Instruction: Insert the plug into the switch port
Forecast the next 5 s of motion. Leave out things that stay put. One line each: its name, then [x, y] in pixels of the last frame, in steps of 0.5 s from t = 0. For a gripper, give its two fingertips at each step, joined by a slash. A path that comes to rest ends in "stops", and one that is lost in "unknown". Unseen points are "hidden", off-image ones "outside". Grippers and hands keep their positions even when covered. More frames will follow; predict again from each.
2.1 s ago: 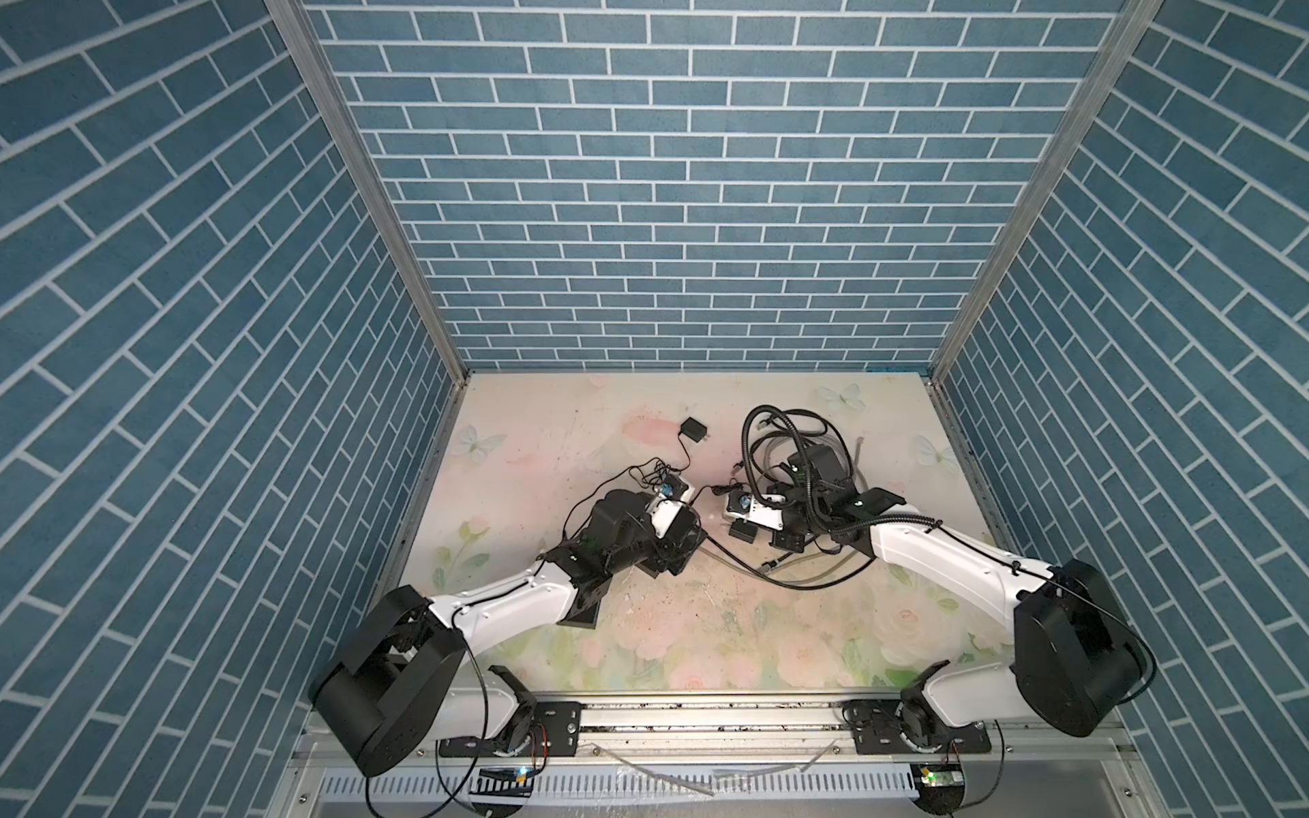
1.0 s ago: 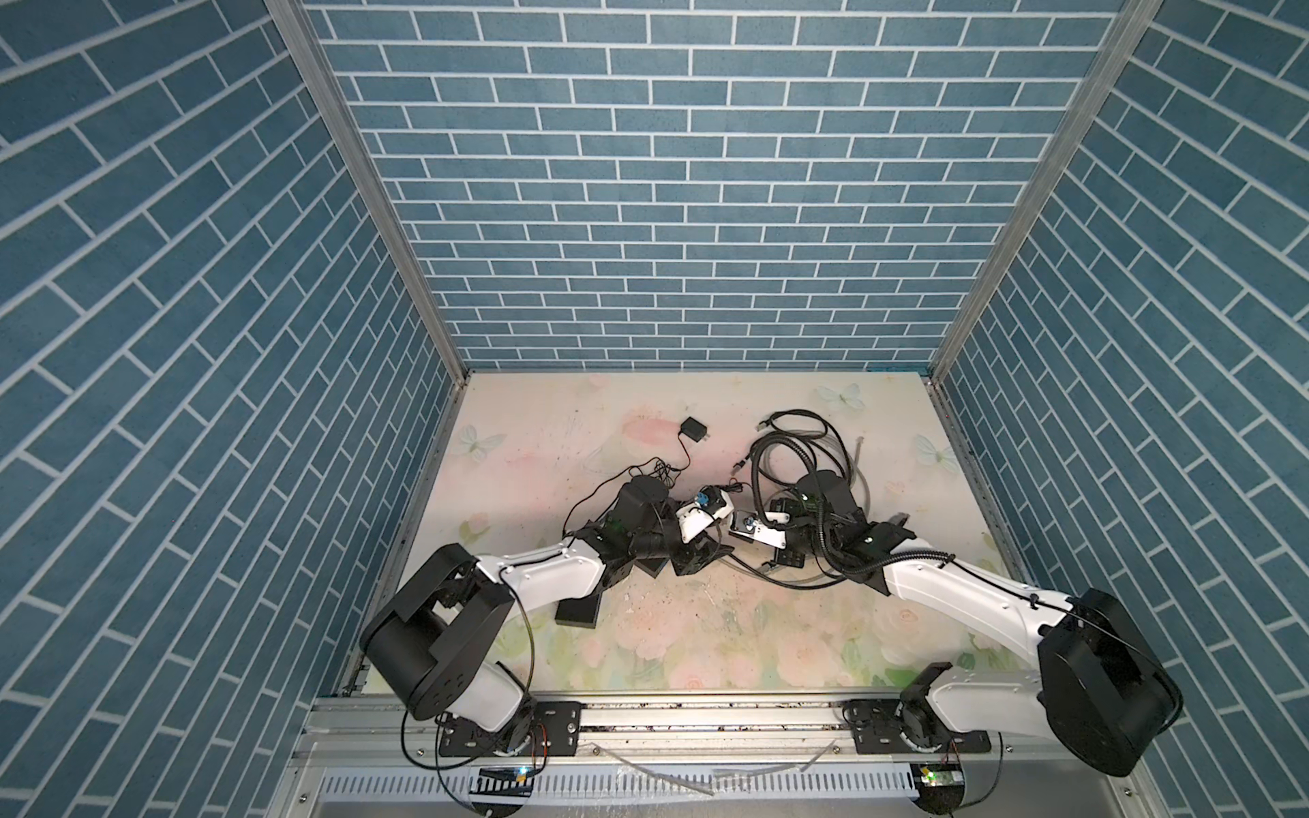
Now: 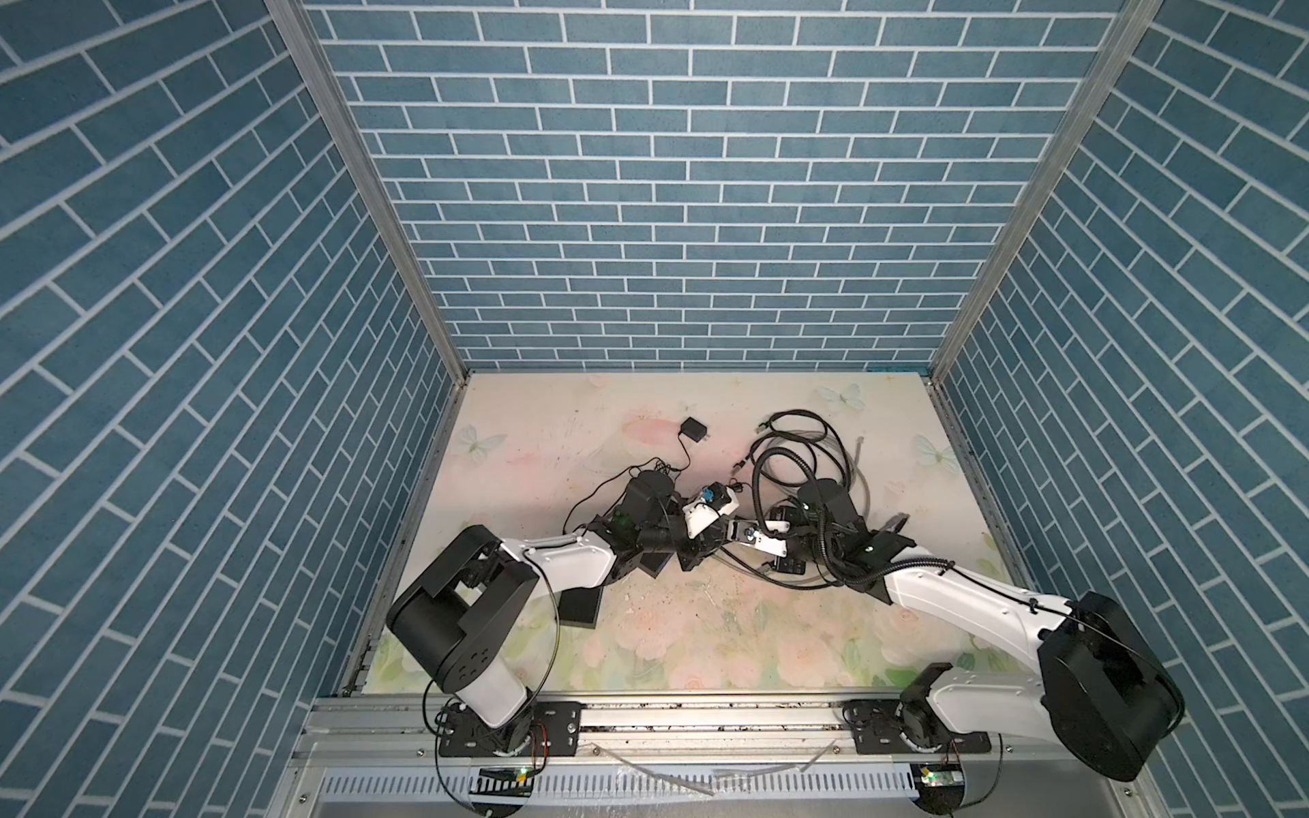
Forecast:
robot's left gripper: [732, 531]/[734, 537] [723, 536]/[725, 543] [723, 543]/[725, 550] [726, 543]/[727, 550] [726, 542]/[728, 549] [726, 541]/[727, 548] [690, 502]/[713, 530] [632, 508]/[663, 518] [639, 521]/[666, 525] stops
robot's right gripper: [749, 535]/[750, 534] [748, 549]/[751, 529] [742, 551]/[744, 533] [737, 551]/[738, 536] [734, 548]/[734, 539] [734, 546]/[734, 543] [728, 541]/[728, 538] [713, 557]/[714, 554] [694, 564]/[696, 561] stops

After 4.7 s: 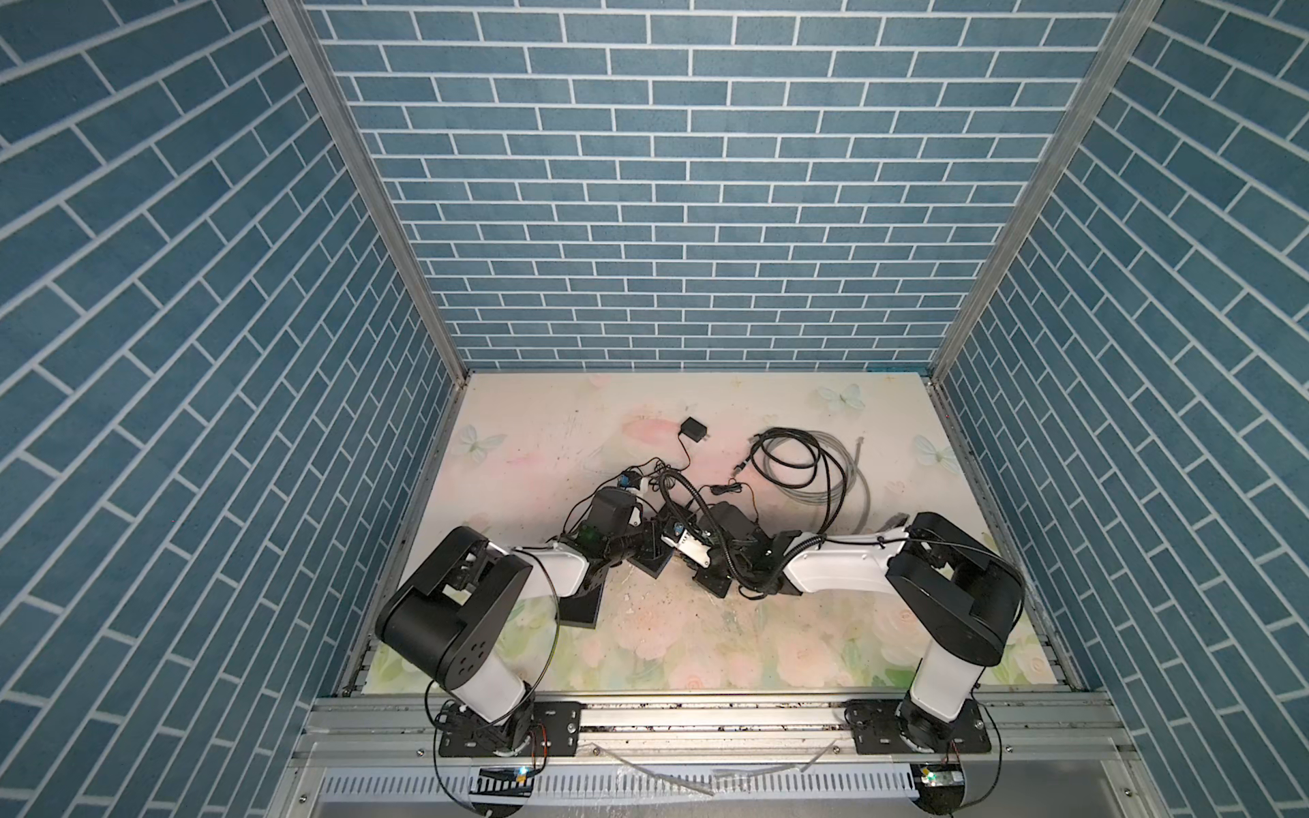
small black network switch: [661, 536] [661, 536] [659, 534] [657, 531] [654, 528] [656, 528] [658, 529] [660, 529] [663, 515] [685, 469] [695, 450]
robot's left gripper: [648, 527]/[671, 529] [648, 526]/[670, 526] [649, 524]/[671, 524] [645, 519]/[667, 519] [645, 516]/[667, 516] [647, 515]/[668, 517] [654, 518]/[675, 520] [656, 515]/[676, 517] [653, 497]/[675, 499] [646, 486]/[671, 488] [640, 498]/[665, 500]
robot's right gripper: [690, 564]/[692, 561] [690, 565]/[692, 562] [690, 565]/[692, 562] [682, 557]/[684, 555] [681, 553]/[683, 551] [681, 552]/[683, 550] [681, 557]/[683, 554] [680, 555]/[682, 552] [685, 538]/[687, 536] [711, 492]/[713, 489] [734, 428]/[736, 426]

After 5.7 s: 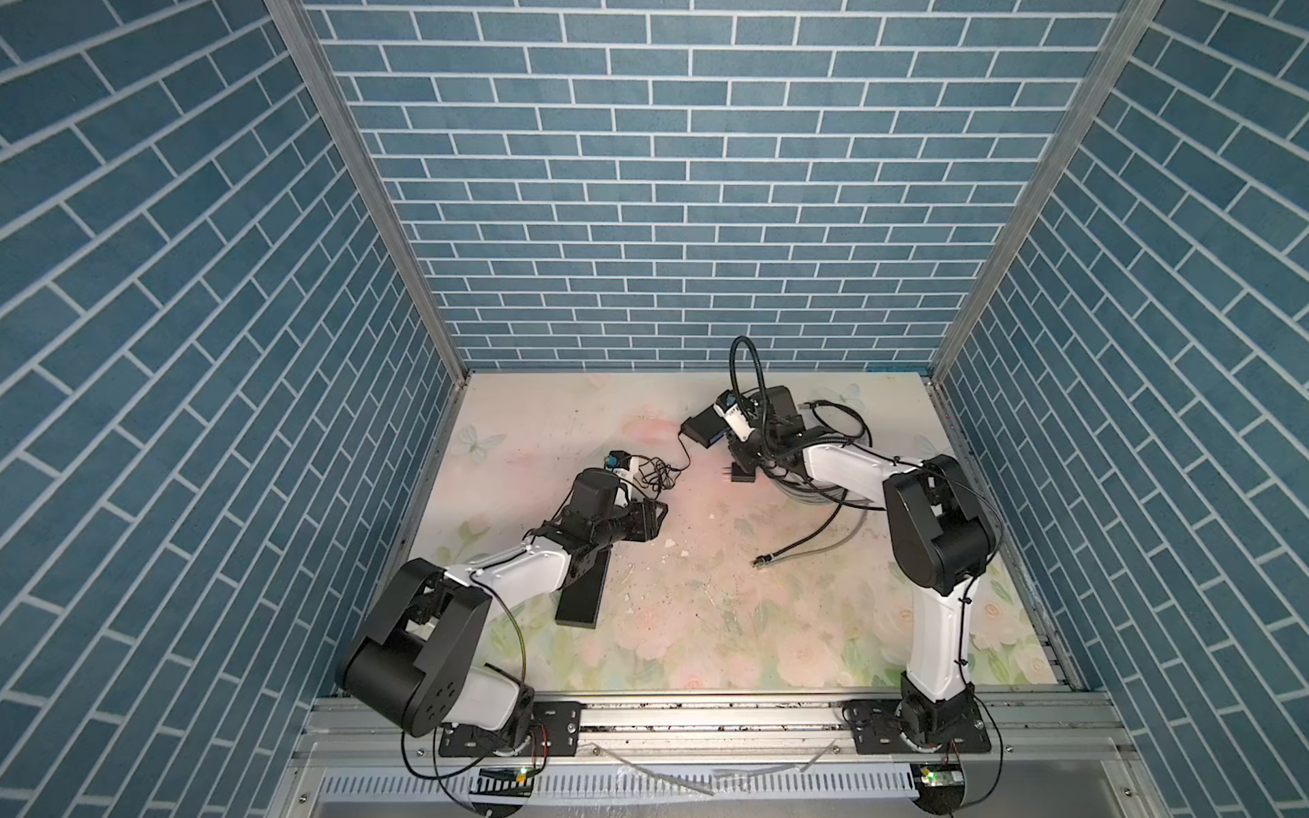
robot's left gripper: [641, 507]/[666, 508] [641, 509]/[666, 510] [641, 512]/[666, 513] [628, 511]/[654, 512] [598, 509]/[628, 508] [565, 522]/[592, 516] [568, 507]/[592, 503] [582, 499]/[584, 499] [604, 470]/[605, 470] [603, 486]/[618, 484] [591, 523]/[608, 519]
robot's right gripper: [733, 441]/[735, 439] [728, 452]/[743, 441] [743, 449]/[760, 441] [783, 483]/[803, 476] [776, 490]/[795, 482] [743, 516]/[760, 505] [734, 517]/[750, 505] [729, 514]/[744, 503] [714, 512]/[727, 502] [699, 502]/[711, 493] [699, 503]/[711, 494]

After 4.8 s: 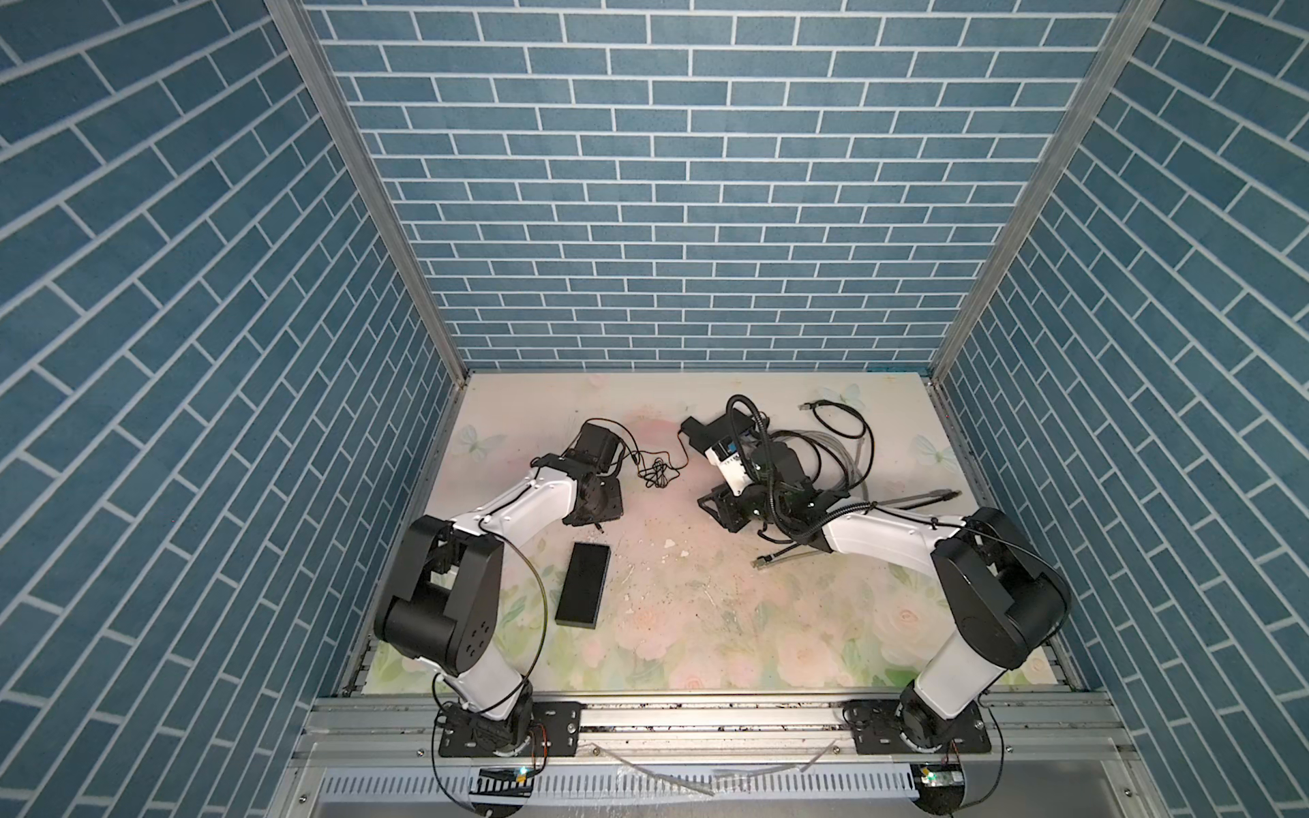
robot's left gripper: [590, 512]/[611, 509] [590, 532]/[603, 530] [597, 526]/[602, 525] [609, 523]/[613, 523] [655, 510]/[658, 511] [679, 509]/[682, 510] [681, 508]/[684, 509] [680, 508]/[684, 509] [643, 504]/[671, 512] [581, 531]/[633, 537] [556, 568]/[610, 568]
robot's right gripper: [699, 502]/[711, 493] [699, 503]/[711, 495] [699, 504]/[711, 495] [699, 505]/[711, 496] [689, 494]/[701, 489] [680, 494]/[692, 489] [678, 497]/[686, 495] [680, 497]/[681, 497] [683, 486]/[684, 486] [698, 480]/[699, 480] [707, 490]/[708, 490]

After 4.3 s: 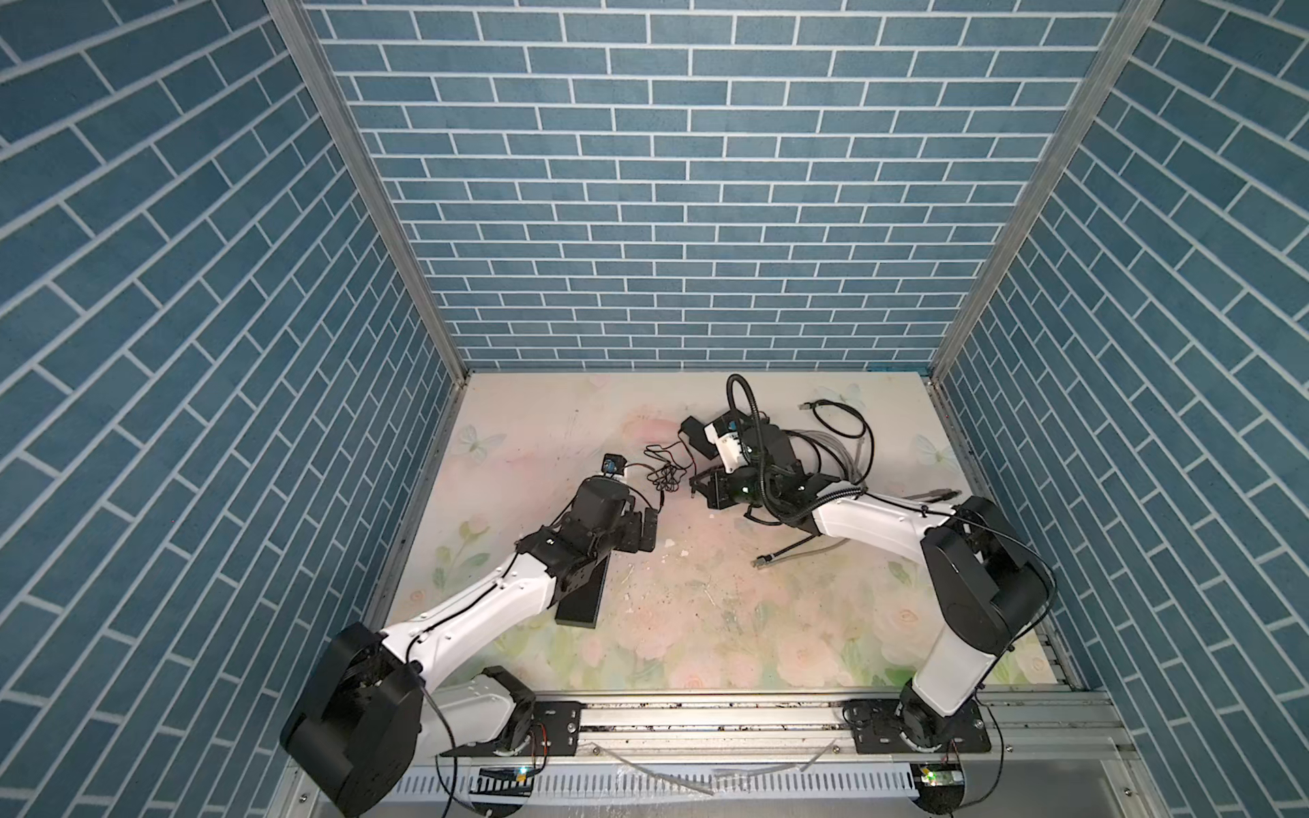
long black network switch: [583, 585] [583, 585] [583, 585] [583, 585] [592, 573] [616, 563] [646, 553] [674, 559] [696, 548] [701, 536] [702, 532]
robot's left gripper: [604, 507]/[654, 515] [563, 557]/[617, 558] [552, 578]/[606, 580] [557, 587]/[604, 588] [576, 573]/[612, 574] [601, 562]/[635, 566] [628, 545]/[661, 554] [660, 553]/[690, 569] [683, 533]/[711, 552] [693, 518]/[719, 544] [691, 517]/[716, 544]
robot's right gripper: [693, 480]/[693, 480] [703, 485]/[704, 485] [709, 491]/[710, 491] [711, 495]/[712, 494] [712, 496]/[713, 495] [718, 490]/[718, 490] [723, 484]/[724, 484] [734, 473]/[735, 473] stops

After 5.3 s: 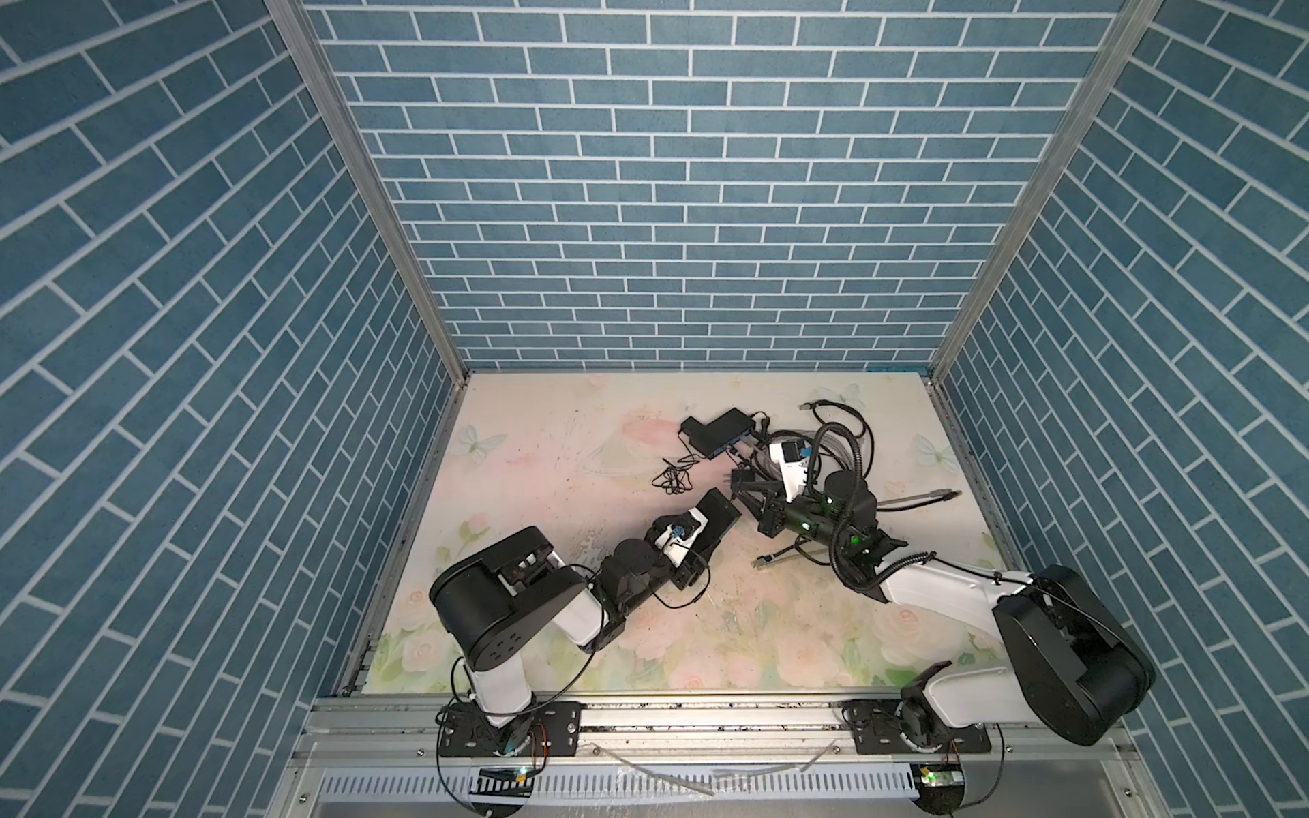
long black network switch: [704, 528] [709, 523] [715, 518] [719, 512] [723, 505] [722, 494] [720, 483] [718, 478] [710, 485] [696, 503] [676, 531]
robot's left gripper: [692, 515]/[718, 541] [695, 513]/[720, 540] [698, 505]/[724, 532] [708, 502]/[732, 530] [717, 491]/[741, 519] [712, 482]/[737, 510] [716, 463]/[740, 493] [712, 461]/[738, 489] [708, 448]/[736, 475] [680, 494]/[708, 518] [655, 503]/[686, 522]
robot's right gripper: [736, 486]/[737, 485] [733, 486]/[734, 486] [735, 479]/[736, 479] [747, 484]/[748, 484] [754, 474]/[755, 474] [747, 464]/[747, 464] [752, 452]/[752, 452] [746, 450]/[747, 449] [742, 437]/[742, 437] [720, 475]/[723, 474] [723, 512]/[732, 508]

